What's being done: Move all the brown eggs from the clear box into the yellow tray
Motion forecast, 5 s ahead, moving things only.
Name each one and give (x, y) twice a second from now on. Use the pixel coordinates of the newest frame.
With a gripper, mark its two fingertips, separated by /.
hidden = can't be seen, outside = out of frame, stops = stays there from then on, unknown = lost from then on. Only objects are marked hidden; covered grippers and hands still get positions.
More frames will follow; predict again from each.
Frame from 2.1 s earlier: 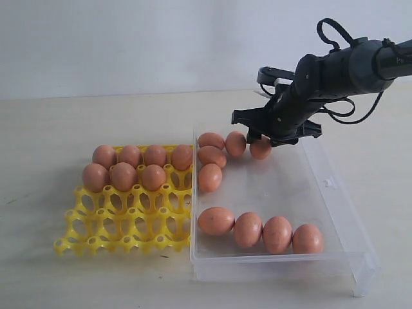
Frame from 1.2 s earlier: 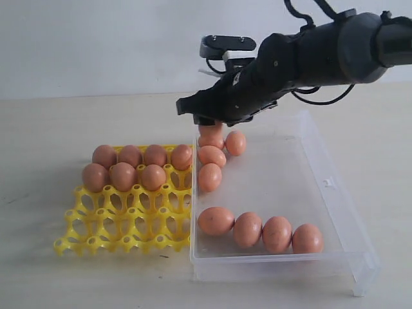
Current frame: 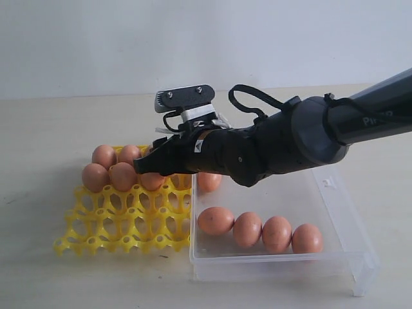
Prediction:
brown egg: (277, 234) (277, 234) (277, 234) (277, 234) (277, 234) (277, 234) (277, 234) (278, 240) (278, 238) (214, 149) hidden
brown egg: (248, 230) (248, 230) (248, 230) (248, 230) (248, 230) (248, 230) (248, 230) (243, 226) (246, 205) (244, 181) hidden
brown egg: (308, 240) (308, 240) (308, 240) (308, 240) (308, 240) (308, 240) (308, 240) (316, 243) (311, 241) (288, 225) (252, 200)
brown egg: (216, 221) (216, 221) (216, 221) (216, 221) (216, 221) (216, 221) (216, 221) (217, 213) (212, 208) stops
robot's right gripper: (152, 154)/(178, 147) (154, 157)/(180, 149) (160, 159)/(185, 151) (158, 159)/(187, 151) (198, 110)/(199, 110) (252, 182)/(280, 178) (261, 218)/(292, 214) (259, 242)/(290, 238) (256, 238)/(284, 235) (208, 129)/(235, 123) (101, 139)/(132, 128)

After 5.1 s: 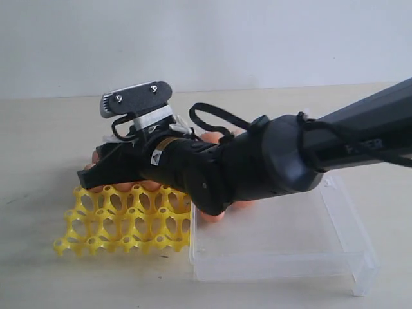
robot's right gripper: (99, 152)/(129, 141) (72, 163)/(103, 151) (63, 179)/(94, 166) (68, 188)/(98, 175) (66, 184)/(96, 172) (60, 180)/(90, 168) (62, 187)/(92, 174) (61, 192)/(97, 176) (45, 163)/(83, 147) (116, 148)/(117, 148) (228, 138)/(257, 132)

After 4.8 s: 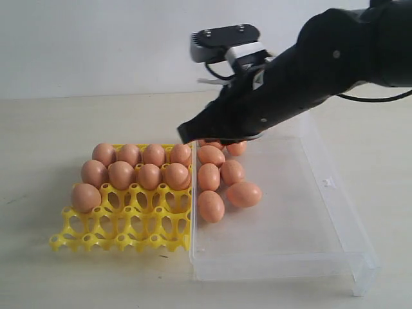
brown egg: (232, 173) (232, 173) (232, 173) (239, 173) (237, 168) (235, 154) hidden hidden hidden hidden (116, 197)
robot's right gripper: (199, 135)/(211, 131) (227, 144)/(253, 138) (219, 160)/(243, 153) (222, 179)/(246, 171) (220, 174)/(242, 166) (215, 144)/(238, 136) (136, 126)/(166, 117) (98, 154)/(130, 143) (80, 174)/(111, 162) (86, 188)/(117, 176) (86, 184)/(116, 173)

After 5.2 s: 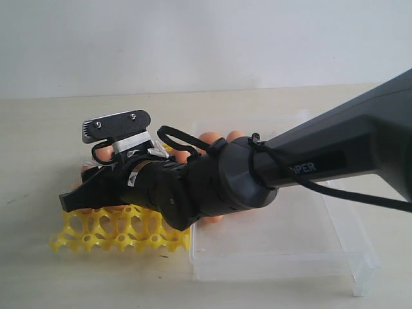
robot's right gripper: (84, 182)/(117, 170) (82, 179)/(116, 166) (140, 121)/(141, 121) (214, 162)/(239, 143) (234, 195)/(247, 169) (235, 203)/(245, 178) (230, 203)/(239, 181) (211, 153)/(228, 136) (134, 124)/(162, 113) (117, 159)/(146, 152) (125, 166)/(154, 159)

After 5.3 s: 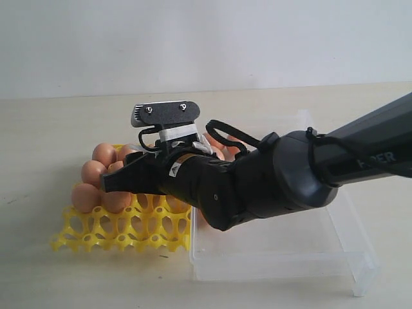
robot's right gripper: (125, 165)/(154, 159) (127, 168)/(155, 164) (122, 171)/(151, 167) (121, 177)/(150, 173) (124, 176)/(153, 171) (125, 179)/(154, 173) (123, 175)/(154, 168) (156, 102)/(157, 102) (218, 114)/(243, 113) (230, 121)/(254, 121) (227, 131)/(251, 132)

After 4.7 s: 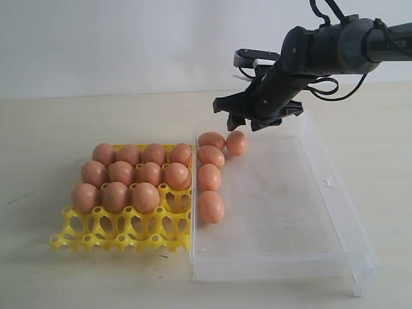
brown egg: (236, 143) (236, 143) (237, 142) (228, 132) (213, 117) hidden hidden hidden hidden hidden (176, 198)
robot's right gripper: (228, 127)/(253, 127) (227, 134)/(250, 135) (226, 132)/(247, 134) (221, 133)/(243, 134) (221, 95)/(246, 95) (144, 126)/(174, 120) (147, 151)/(176, 147) (152, 165)/(180, 161) (156, 174)/(183, 171) (157, 176)/(184, 173) (157, 181)/(186, 176)

